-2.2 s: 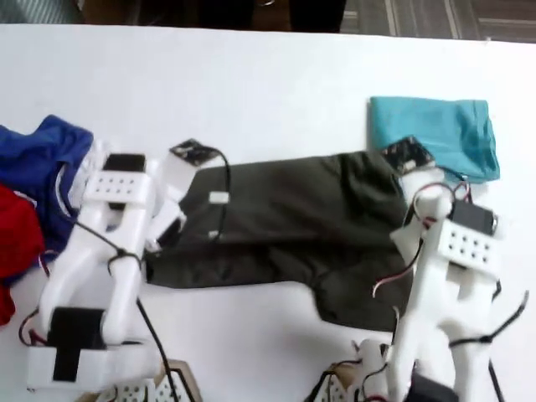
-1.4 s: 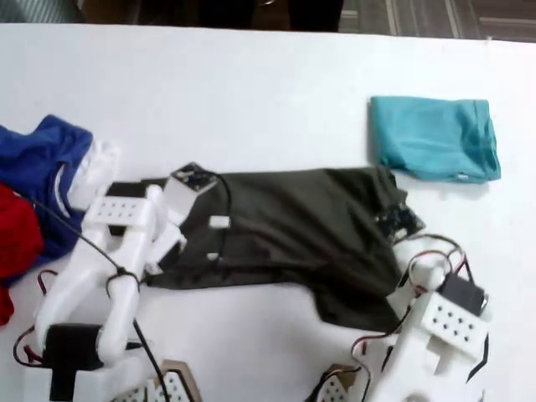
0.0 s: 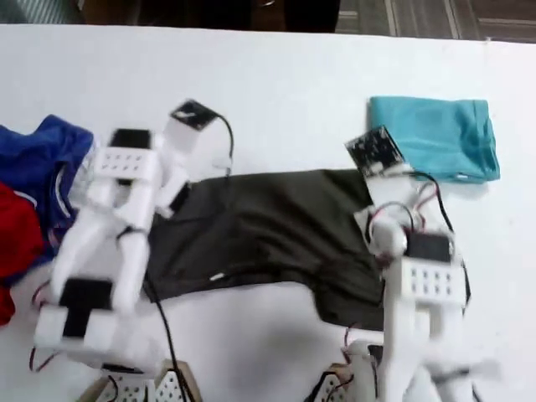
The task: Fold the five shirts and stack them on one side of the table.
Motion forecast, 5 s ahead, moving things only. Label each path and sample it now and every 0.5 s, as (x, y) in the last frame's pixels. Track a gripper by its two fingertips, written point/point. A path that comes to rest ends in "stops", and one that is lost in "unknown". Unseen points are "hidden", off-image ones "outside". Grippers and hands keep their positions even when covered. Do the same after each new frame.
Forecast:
dark olive shirt: (282, 239) (277, 230) stops
left gripper: (163, 204)/(157, 201) (162, 183)/(156, 180) (163, 174)/(149, 170) (161, 178)/(140, 171) (157, 223)/(142, 218) (154, 233)/(141, 229) (151, 244)/(141, 241) stops
right gripper: (382, 224)/(388, 221) (376, 213)/(382, 211) (374, 210)/(383, 207) (369, 171)/(390, 165) (382, 178)/(399, 174) (374, 194)/(391, 189) (366, 210)/(382, 203) (341, 246)/(357, 238) (315, 266)/(331, 257) (301, 276)/(317, 265) (296, 280)/(307, 271)

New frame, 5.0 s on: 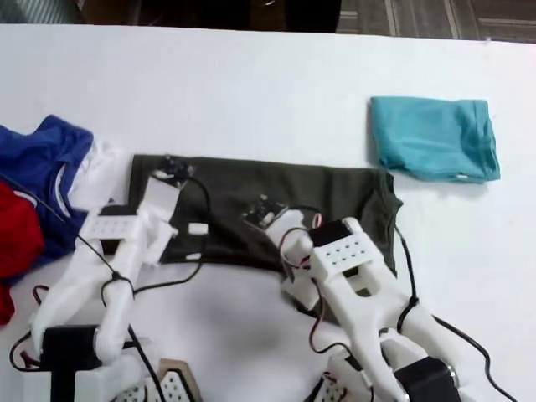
dark olive shirt: (275, 227) (275, 227) (275, 227) (275, 227) (274, 228) (272, 225) (268, 218) (266, 216) stops
right gripper: (296, 280)/(307, 271) (303, 284)/(313, 273) (308, 291)/(319, 275) (309, 301)/(319, 282) (311, 300)/(318, 285) (317, 265)/(320, 259) (326, 217)/(330, 210) (336, 188)/(343, 179) (348, 194)/(356, 181) (335, 243)/(342, 227) (346, 249)/(351, 239)

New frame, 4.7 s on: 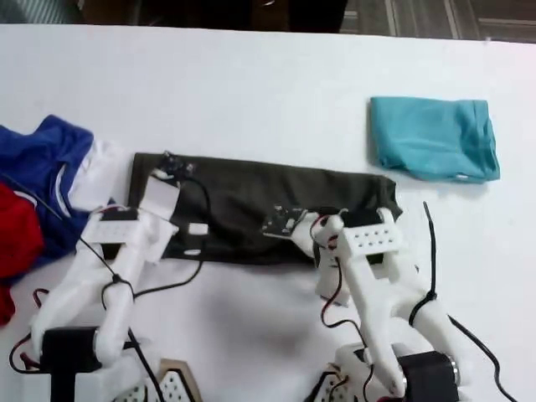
right gripper: (322, 272)/(328, 255) (361, 234)/(367, 228) (362, 200)/(369, 193) (346, 187)/(357, 177) (319, 208)/(329, 199) (332, 229)/(341, 222) (380, 244)/(388, 239) (423, 203)/(431, 199) (402, 190)/(410, 188) (408, 190)/(417, 188) (415, 189)/(423, 188)

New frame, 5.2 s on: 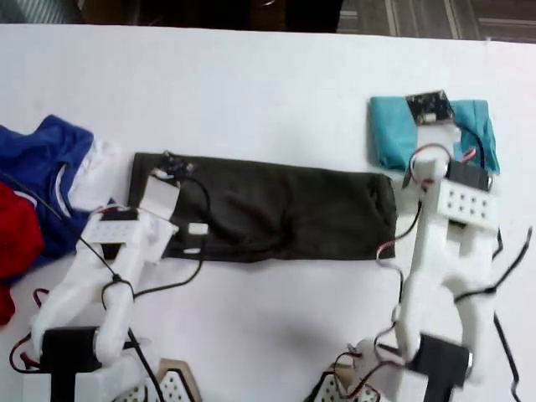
dark olive shirt: (261, 212) (261, 212) (261, 212) (261, 212) (262, 212) (263, 212) (265, 211) (267, 210) (270, 209) (298, 212) (301, 213)
left gripper: (152, 245)/(142, 242) (152, 245)/(142, 242) (152, 235)/(138, 232) (153, 209)/(127, 206) (154, 188)/(123, 186) (156, 188)/(145, 186) (173, 182)/(167, 180) (195, 175)/(188, 172) (216, 168)/(210, 164) (330, 178)/(325, 173) (358, 178)/(351, 171)
right gripper: (417, 189)/(425, 188) (418, 243)/(426, 243) (419, 275)/(426, 276) (419, 275)/(426, 276) (419, 275)/(426, 276) (419, 275)/(426, 276) (427, 278)/(435, 279) (438, 282)/(445, 283) (448, 286)/(456, 287) stops

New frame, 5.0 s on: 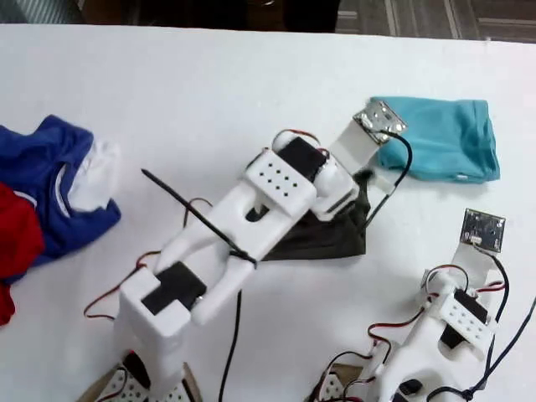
dark olive shirt: (301, 213) (304, 214) (304, 214) (304, 217) (303, 224) (302, 231) stops
left gripper: (358, 178)/(351, 171) (294, 161)/(277, 151) (320, 195)/(305, 183) (334, 215)/(322, 202) (341, 225)/(330, 213) (348, 235)/(339, 224) (325, 216)/(315, 207) (294, 191)/(283, 183) (262, 168)/(250, 161) (202, 194)/(190, 190) (174, 211)/(163, 207)
right gripper: (448, 286)/(456, 287) (448, 286)/(456, 287) (449, 286)/(456, 287) (449, 286)/(456, 287) (448, 286)/(456, 287) (448, 286)/(456, 287) (446, 277)/(456, 279) (444, 266)/(456, 268) (435, 240)/(450, 241) (392, 199)/(414, 195) (370, 187)/(387, 183)

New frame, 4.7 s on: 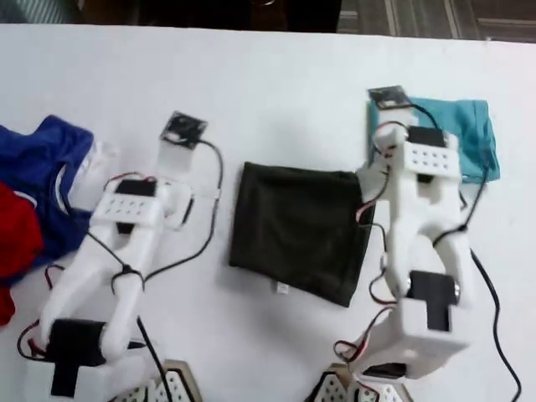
dark olive shirt: (302, 232) (302, 232) (310, 222) (314, 210) (315, 205) (315, 206) (315, 201) (315, 194) stops
right gripper: (375, 183)/(399, 178) (367, 189)/(379, 186) (372, 175)/(380, 172) (366, 160)/(374, 158) (358, 151)/(375, 147) (360, 151)/(375, 147) (364, 139)/(373, 137) (356, 129)/(366, 127) (365, 117)/(382, 114) (370, 136)/(389, 131) (360, 180)/(378, 174)

